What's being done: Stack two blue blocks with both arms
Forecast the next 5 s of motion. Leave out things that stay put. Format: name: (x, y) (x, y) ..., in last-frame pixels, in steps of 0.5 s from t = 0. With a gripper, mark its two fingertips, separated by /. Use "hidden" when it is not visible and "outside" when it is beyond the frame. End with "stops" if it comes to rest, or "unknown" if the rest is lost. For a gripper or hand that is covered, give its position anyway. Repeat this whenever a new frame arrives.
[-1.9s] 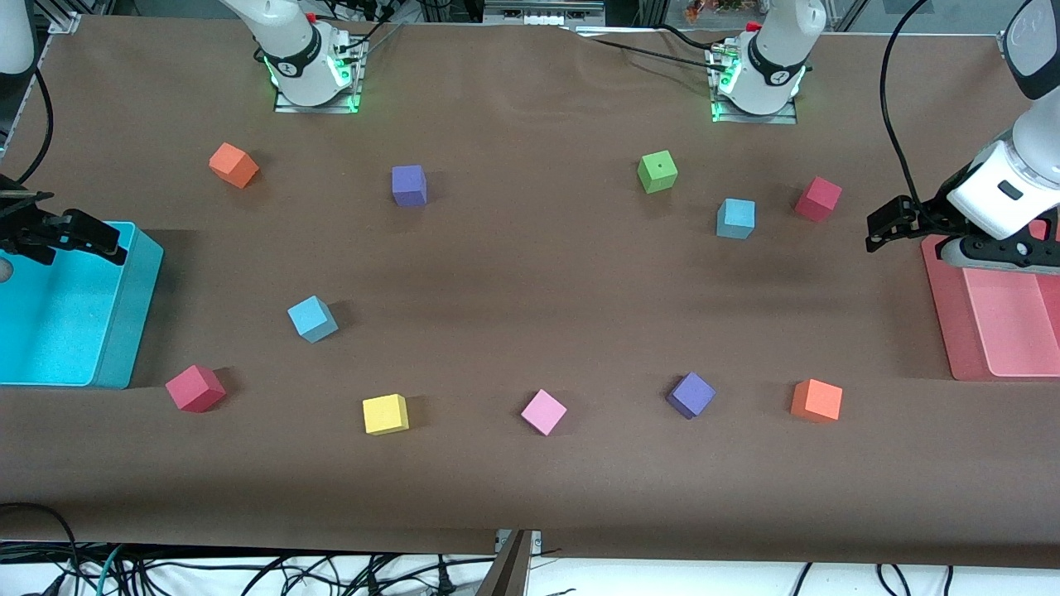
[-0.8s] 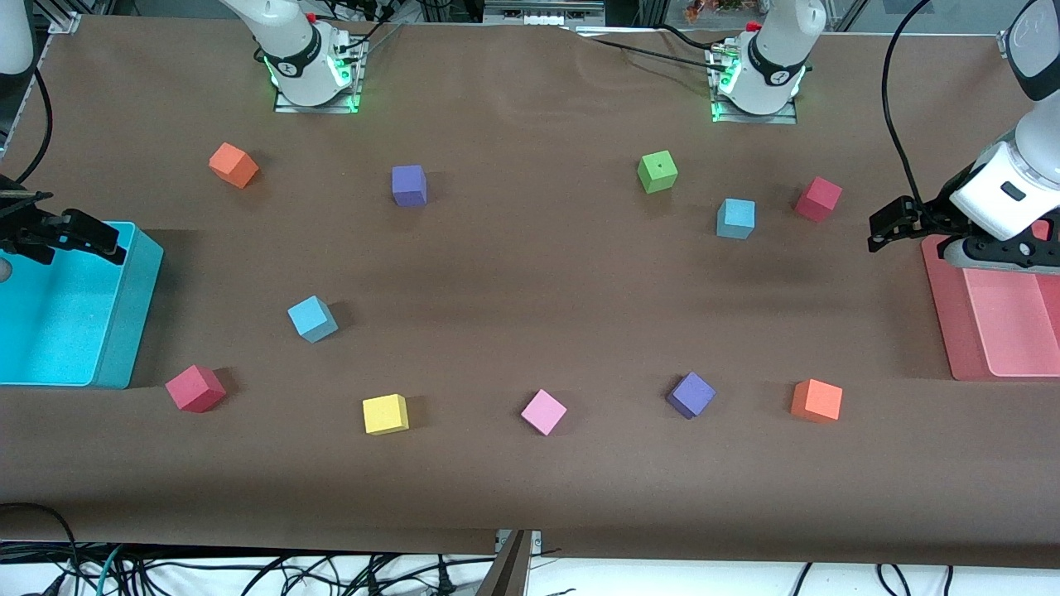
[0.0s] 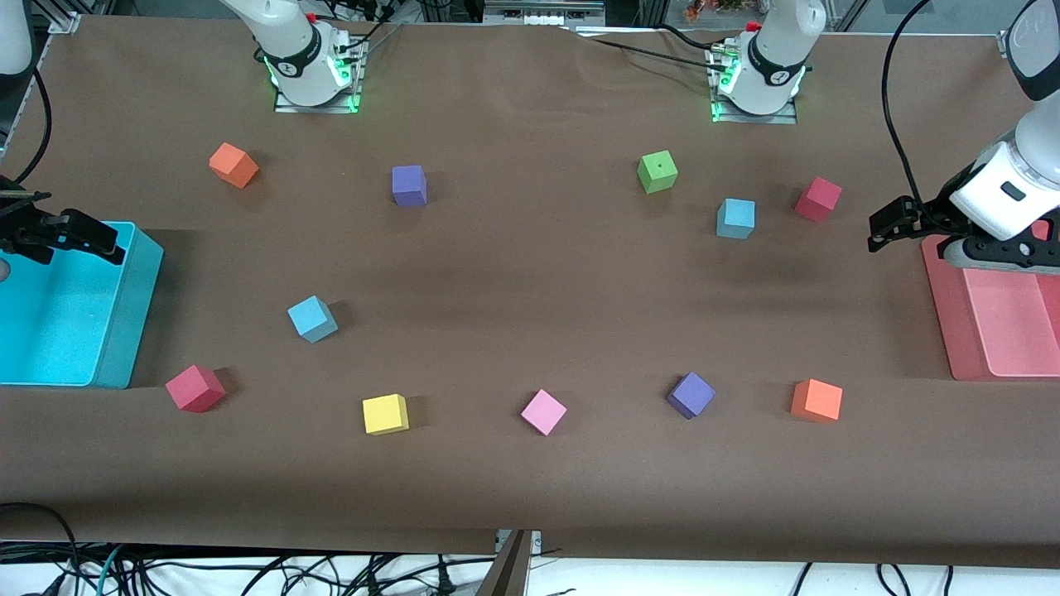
light blue block: (311, 318) (311, 318) (311, 318) (311, 318) (311, 318) (311, 318) (311, 318) (311, 318) (381, 306) (454, 294) (519, 281)
robot's right gripper: (54, 258)/(119, 259) (54, 258)/(119, 259) (54, 258)/(119, 259) (98, 272)/(160, 270) (208, 300)/(261, 287) (257, 329)/(302, 309) (280, 332)/(321, 310) (291, 333)/(326, 314) (314, 323)/(336, 313) (414, 301)/(439, 297) (499, 281)/(524, 280)

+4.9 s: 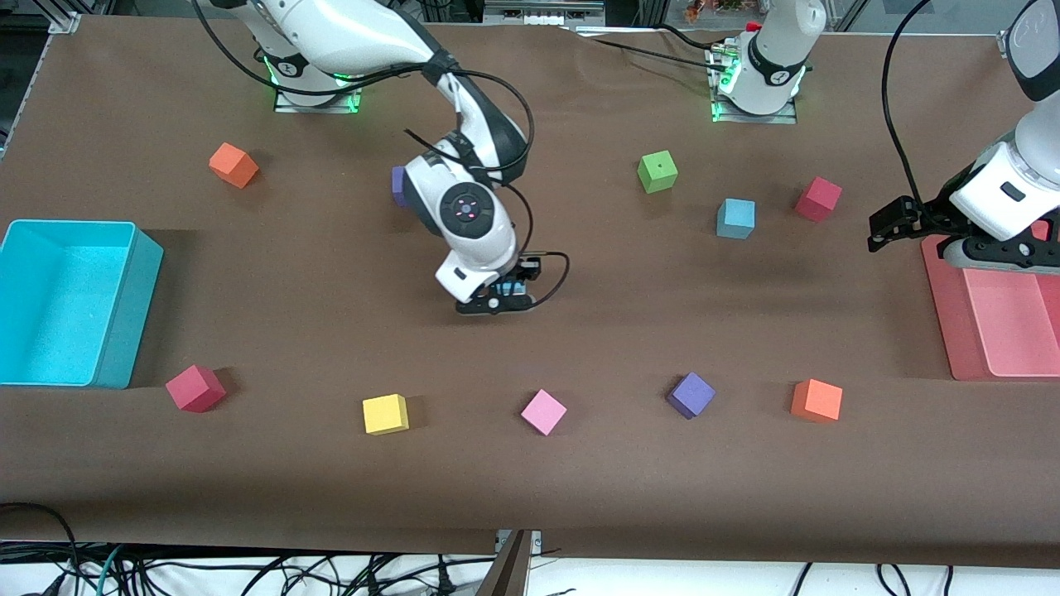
light blue block: (515, 283) (544, 270) stops
light blue block: (735, 219) (735, 219) (735, 219) (735, 219) (735, 219) (735, 219) (735, 219) (735, 219) (734, 219) (700, 227) (665, 234)
robot's left gripper: (872, 245)/(936, 251) (870, 249)/(933, 254) (867, 259)/(929, 265) (840, 245)/(900, 253) (781, 236)/(832, 245) (743, 215)/(787, 222) (730, 209)/(771, 217) (723, 209)/(763, 215) (712, 211)/(749, 217) (719, 214)/(744, 218) (707, 224)/(734, 229)
robot's right gripper: (492, 283)/(517, 282) (525, 270)/(549, 268) (532, 270)/(560, 268) (507, 282)/(551, 269) (433, 321)/(468, 286) (447, 342)/(468, 300) (464, 340)/(476, 298) (486, 324)/(494, 282) (505, 312)/(511, 270) (516, 303)/(520, 261) (522, 297)/(525, 256)

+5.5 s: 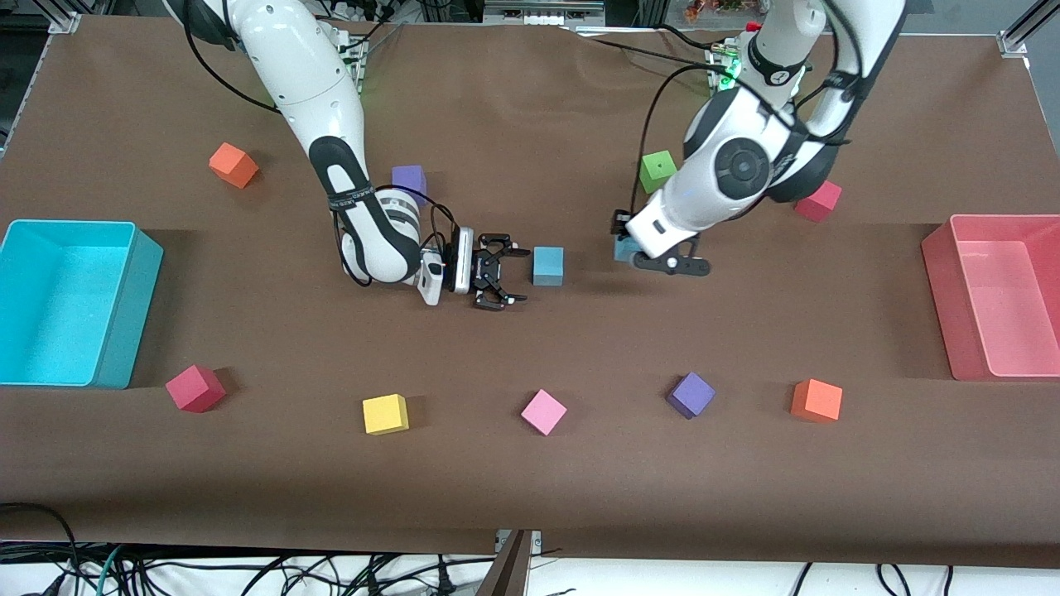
light blue block: (633, 242) (573, 253) (555, 255) stops
robot's left gripper: (618, 234)/(647, 238) (551, 241)/(579, 243) (539, 249)/(566, 250) (532, 247)/(569, 248) (529, 247)/(572, 247) (538, 238)/(584, 238) (594, 208)/(647, 211) (687, 215)/(743, 226) (804, 204)/(863, 213) (838, 207)/(898, 213) (843, 197)/(904, 203)
robot's right gripper: (526, 295)/(529, 254) (526, 295)/(529, 254) (526, 295)/(528, 253) (526, 295)/(528, 253) (527, 294)/(529, 252) (525, 296)/(528, 255) (512, 301)/(515, 259) (491, 294)/(496, 249) (415, 299)/(437, 253) (311, 314)/(355, 280) (181, 340)/(235, 315)

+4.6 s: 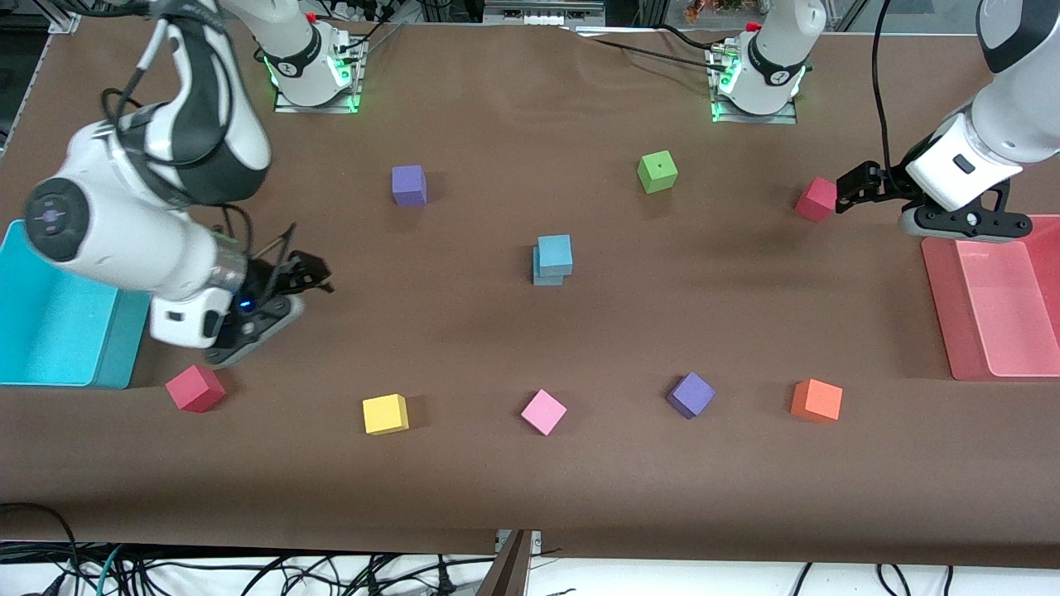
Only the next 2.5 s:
robot's left gripper: (840, 206)/(900, 213) (842, 195)/(904, 201) (845, 195)/(907, 202) (860, 193)/(923, 200) stops
robot's right gripper: (281, 322)/(327, 289) (147, 345)/(204, 321) (88, 310)/(148, 301) (113, 289)/(171, 285) stops

